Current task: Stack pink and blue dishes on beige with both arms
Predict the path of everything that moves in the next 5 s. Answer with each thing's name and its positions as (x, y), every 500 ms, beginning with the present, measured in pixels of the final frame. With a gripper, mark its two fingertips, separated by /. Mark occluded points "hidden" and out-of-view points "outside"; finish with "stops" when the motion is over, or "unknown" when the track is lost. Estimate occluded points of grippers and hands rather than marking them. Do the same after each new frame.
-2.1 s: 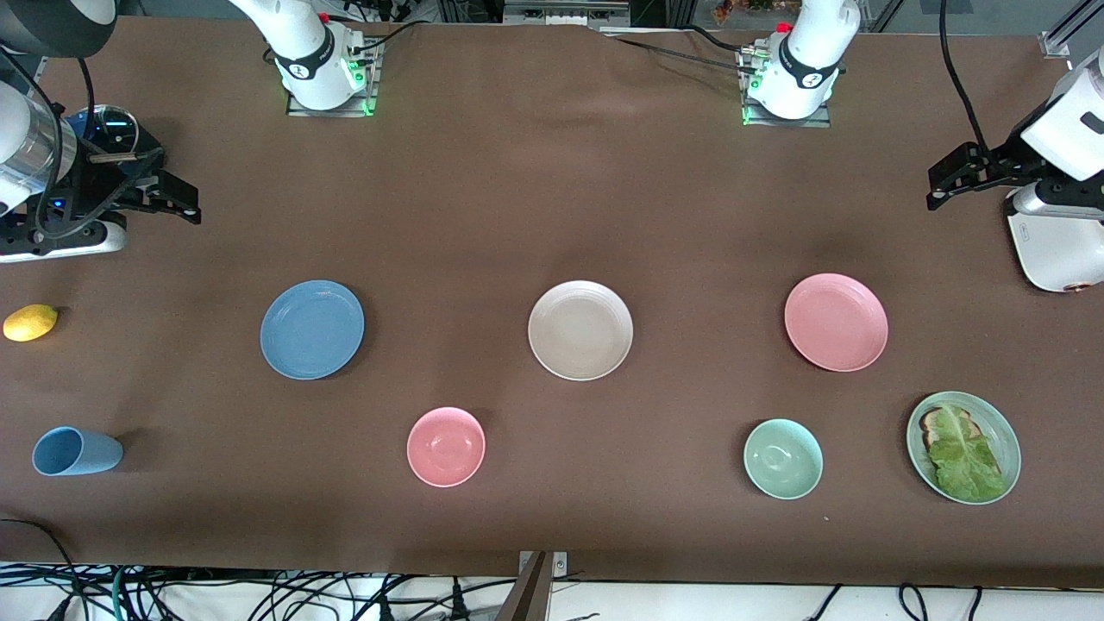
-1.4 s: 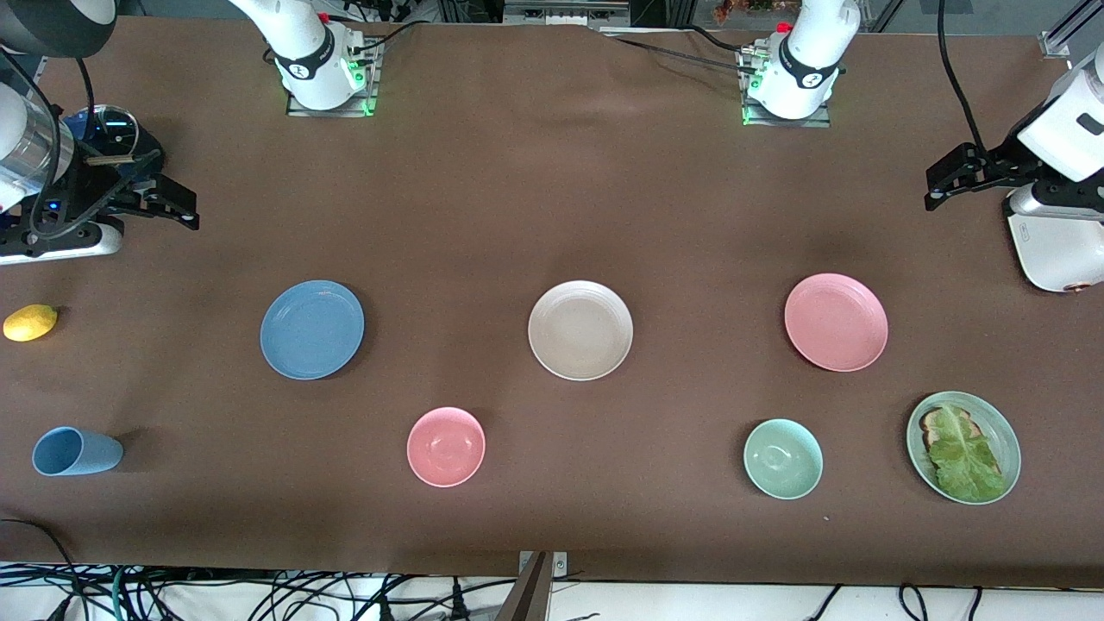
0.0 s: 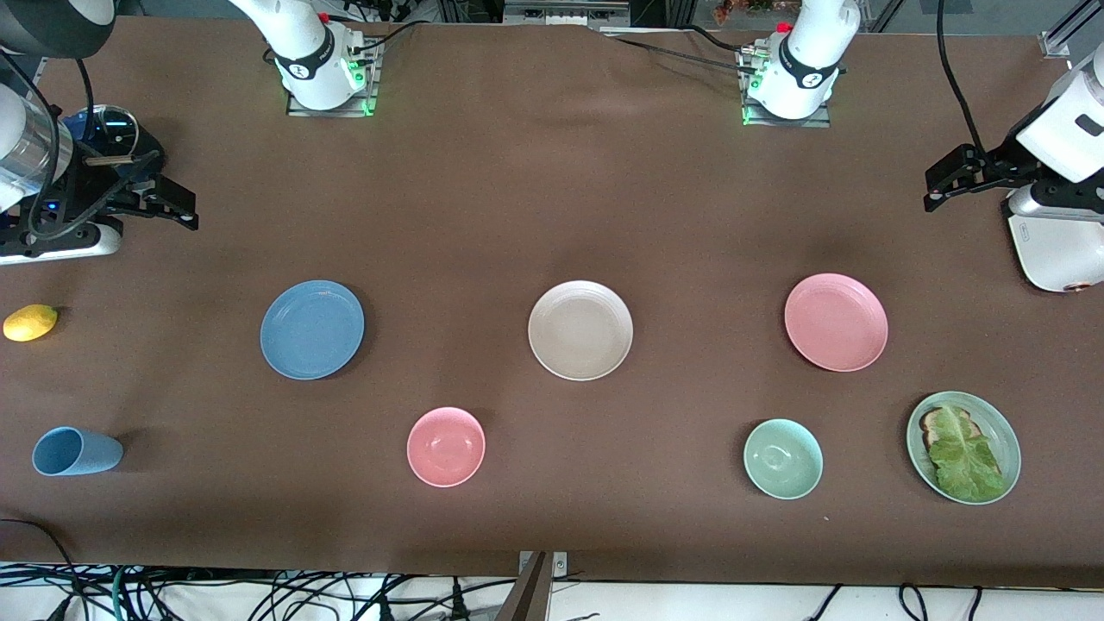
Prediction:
robot's left gripper: (929, 205)/(1001, 210) (928, 205)/(1000, 210) (928, 206)/(999, 211) (927, 207)/(998, 212) (926, 210)/(997, 215) (925, 210)/(996, 215) (925, 210)/(996, 215) (924, 211)/(995, 217) (914, 226)/(982, 231) (898, 286)/(957, 288) (891, 323)/(942, 325)

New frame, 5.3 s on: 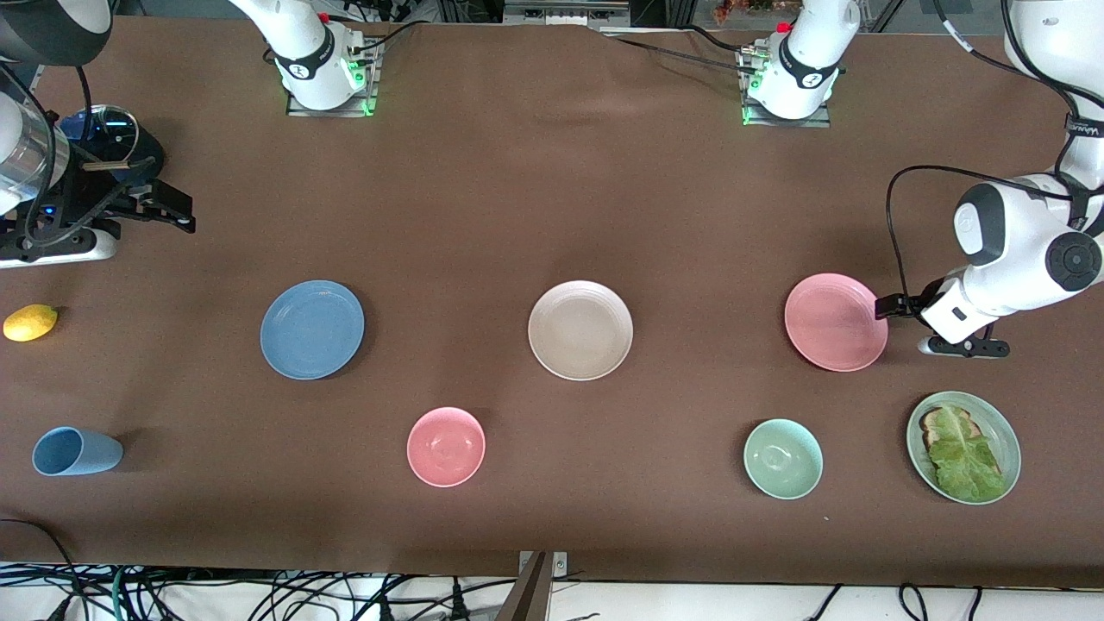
pink plate: (837, 323) (837, 323) (837, 323) (834, 323) (821, 335) (775, 328) (682, 310) (621, 306) (580, 310) (583, 325) (583, 330)
robot's left gripper: (881, 316)/(928, 319) (871, 311)/(915, 315) (866, 316)/(890, 318) (881, 325)/(884, 325) (873, 333)/(875, 333) (828, 323)/(830, 323) (735, 304)/(738, 304) (656, 300)/(658, 300) (629, 303)/(631, 303) (634, 317)/(636, 317) (632, 326)/(652, 325)
robot's right gripper: (121, 232)/(189, 226) (121, 233)/(189, 228) (121, 234)/(189, 228) (121, 234)/(189, 228) (121, 234)/(189, 228) (121, 234)/(190, 229) (121, 235)/(190, 229) (116, 236)/(184, 232) (122, 247)/(187, 243) (139, 268)/(203, 263) (169, 302)/(228, 296)

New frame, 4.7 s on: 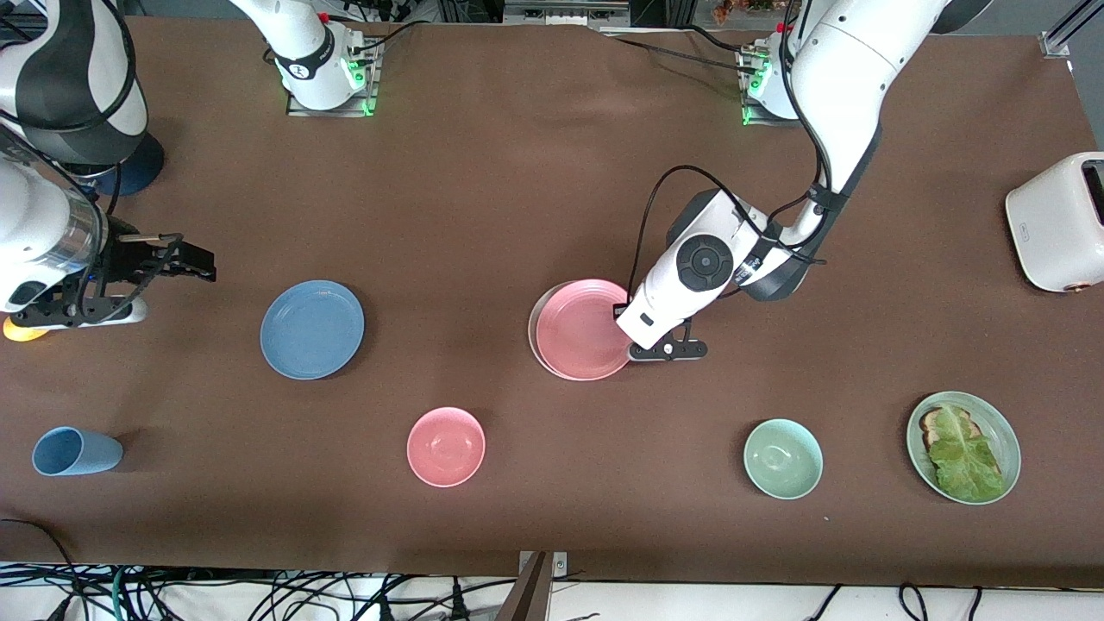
blue plate: (312, 330) (312, 330) (312, 330) (312, 330) (312, 330) (312, 330) (312, 330) (312, 324) (312, 323) (321, 326) (356, 329)
robot's left gripper: (636, 321)/(638, 321) (630, 330)/(660, 328) (666, 350)/(713, 345) (741, 353)/(790, 350) (826, 342)/(877, 338) (898, 317)/(959, 310) (950, 255)/(1017, 247) (954, 236)/(1024, 232) (964, 224)/(1037, 221) stops
robot's right gripper: (147, 278)/(209, 274) (178, 314)/(236, 307) (200, 340)/(252, 329) (212, 334)/(259, 324) (236, 334)/(272, 327) (241, 334)/(271, 328) (248, 334)/(268, 329) (255, 333)/(268, 331) (261, 332)/(264, 332) (260, 335)/(262, 335) (284, 340)/(286, 339)

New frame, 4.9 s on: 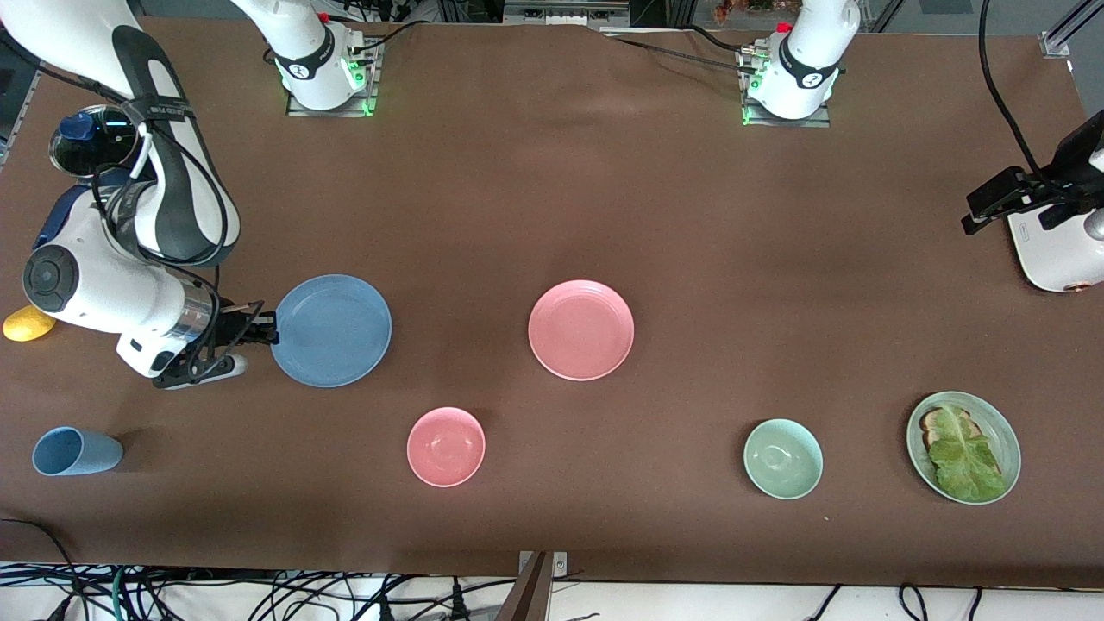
blue plate: (331, 331) (443, 323) (546, 321) (579, 318) (586, 320) (584, 325) stops
robot's right gripper: (271, 339)/(273, 338) (379, 327)/(381, 327) (492, 312)/(494, 313) (531, 302)/(533, 302) (534, 306)/(536, 306) (530, 312)/(533, 313) (509, 317)/(543, 324) (407, 325)/(459, 332) (266, 296)/(324, 295) (181, 253)/(242, 252) (161, 246)/(225, 243)

